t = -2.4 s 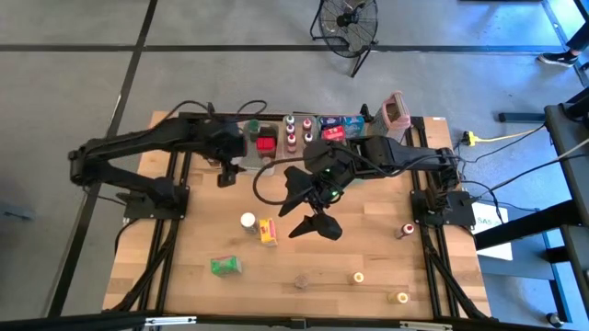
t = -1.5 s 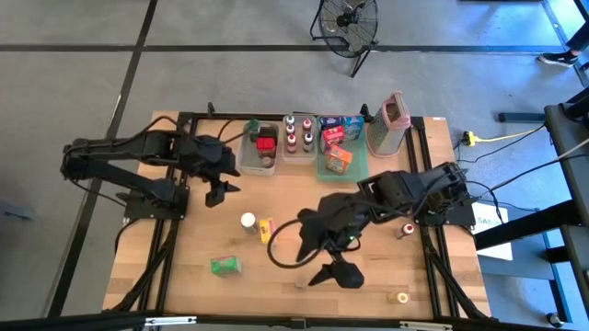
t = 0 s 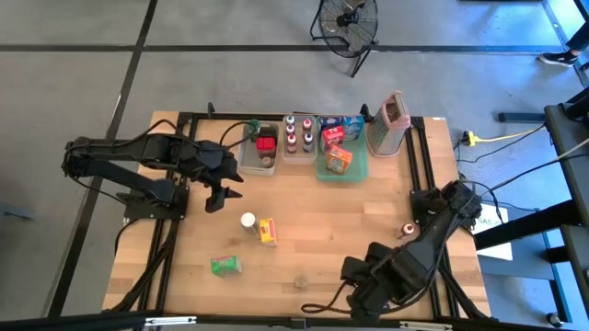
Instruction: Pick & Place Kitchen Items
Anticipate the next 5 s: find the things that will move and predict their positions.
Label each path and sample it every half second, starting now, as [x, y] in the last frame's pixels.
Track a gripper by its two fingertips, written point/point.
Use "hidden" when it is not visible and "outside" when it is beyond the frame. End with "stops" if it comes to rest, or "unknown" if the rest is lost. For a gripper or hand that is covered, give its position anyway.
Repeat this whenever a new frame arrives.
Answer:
robot's right gripper: [359, 297]/[365, 276] [357, 292]/[368, 275] [355, 289]/[367, 274] [353, 287]/[365, 272] [351, 288]/[362, 273] [351, 286]/[361, 273] [353, 287]/[362, 275] [355, 285]/[360, 278] [354, 291]/[358, 284] [331, 251]/[333, 244] [315, 191]/[318, 184]

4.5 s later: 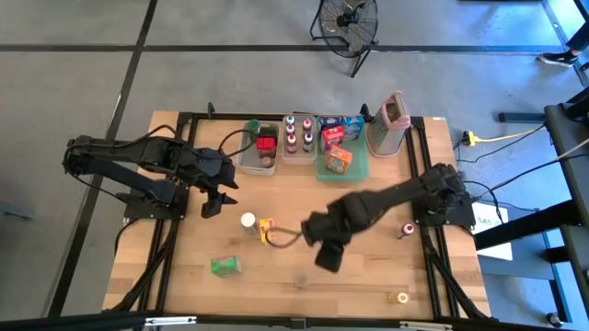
robot's left gripper: [238, 189]/[237, 202] [237, 188]/[237, 202] [239, 185]/[237, 199] [237, 154]/[236, 168] [240, 148]/[239, 162] [243, 153]/[242, 167] [243, 154]/[241, 167] [242, 154]/[241, 168] [241, 155]/[240, 168] [238, 158]/[237, 173] [229, 162]/[229, 180]
robot's right gripper: [331, 251]/[333, 244] [315, 191]/[318, 184] [311, 152]/[314, 146] [315, 147]/[318, 141] [314, 147]/[316, 142] [313, 151]/[316, 145] [311, 151]/[315, 144] [312, 152]/[316, 144] [313, 149]/[317, 141] [308, 149]/[313, 140] [306, 169]/[309, 159]

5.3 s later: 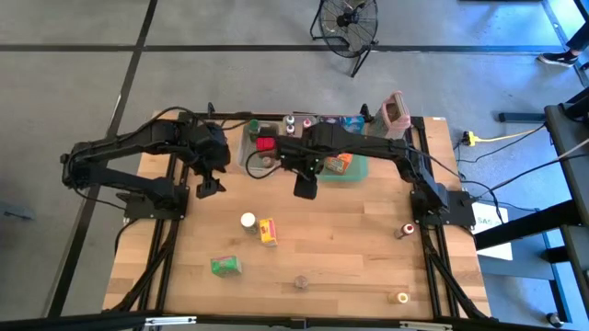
robot's left gripper: [225, 173]/[225, 190] [226, 186]/[225, 205] [236, 196]/[235, 215] [242, 203]/[239, 224] [250, 208]/[246, 228] [251, 211]/[247, 231] [252, 211]/[248, 231] [253, 209]/[249, 228] [254, 211]/[250, 230] stops
robot's right gripper: [305, 181]/[307, 170] [305, 201]/[307, 190] [310, 201]/[313, 188] [328, 194]/[332, 180] [336, 198]/[341, 183] stops

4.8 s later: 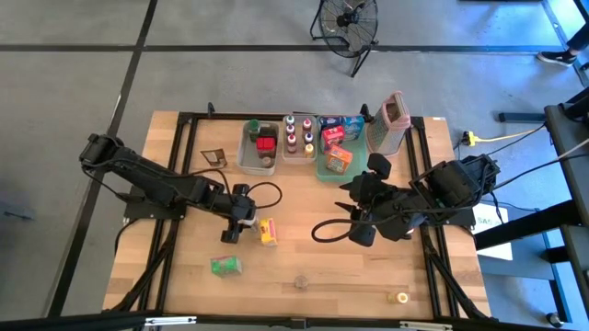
white-lidded spice jar: [250, 223] [243, 213] [242, 185] [241, 157] [244, 143] [247, 141] [248, 143] stops
robot's left gripper: [253, 214]/[251, 226] [246, 209]/[244, 221] [241, 180]/[240, 193] [239, 149]/[238, 162] [243, 133]/[243, 145] [249, 132]/[248, 143] [252, 134]/[251, 144] [254, 136]/[253, 146] [255, 136]/[254, 147] [255, 136]/[254, 147] [256, 125]/[256, 137]
robot's right gripper: [336, 202]/[341, 187] [336, 201]/[340, 186] [333, 191]/[338, 176] [329, 175]/[334, 161] [328, 162]/[334, 148] stops

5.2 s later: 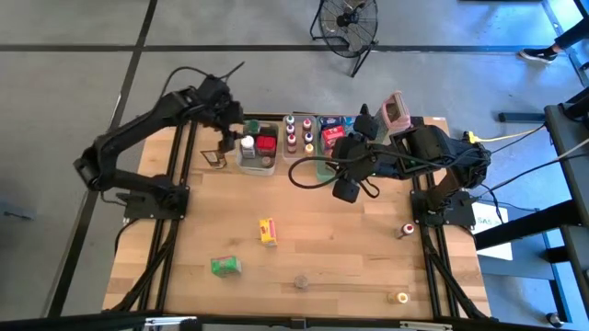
brown spice box: [214, 159] [214, 159] [214, 159] [214, 159] [214, 159] [214, 159] [214, 157] [221, 144] [235, 152] [242, 155] [244, 155]
robot's left gripper: [246, 124]/[247, 137] [211, 136]/[210, 149] [213, 143]/[210, 154] [211, 147]/[209, 157] [213, 148]/[212, 159] [215, 149]/[214, 155] [214, 152]/[214, 152] [215, 141]/[215, 141] [237, 141]/[237, 141] [242, 146]/[242, 146] [246, 144]/[246, 144]
robot's right gripper: [327, 162]/[332, 148] [327, 163]/[332, 149] [327, 171]/[331, 157] [328, 180]/[331, 166] stops

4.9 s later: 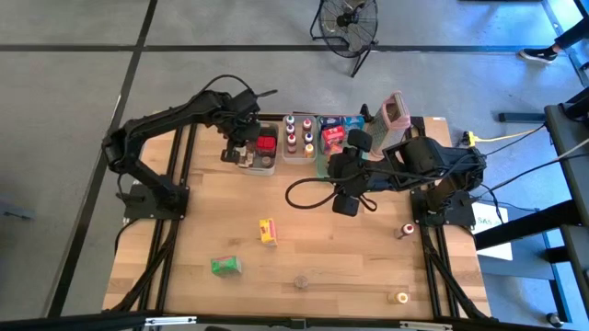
robot's left gripper: [245, 145]/[245, 145] [246, 142]/[246, 142] [243, 147]/[243, 147] [245, 148]/[245, 148] [248, 154]/[248, 154] [246, 148]/[246, 148] [246, 148]/[246, 148] [248, 147]/[248, 150] [247, 140]/[247, 147] [248, 131]/[248, 139] [240, 101]/[243, 111]

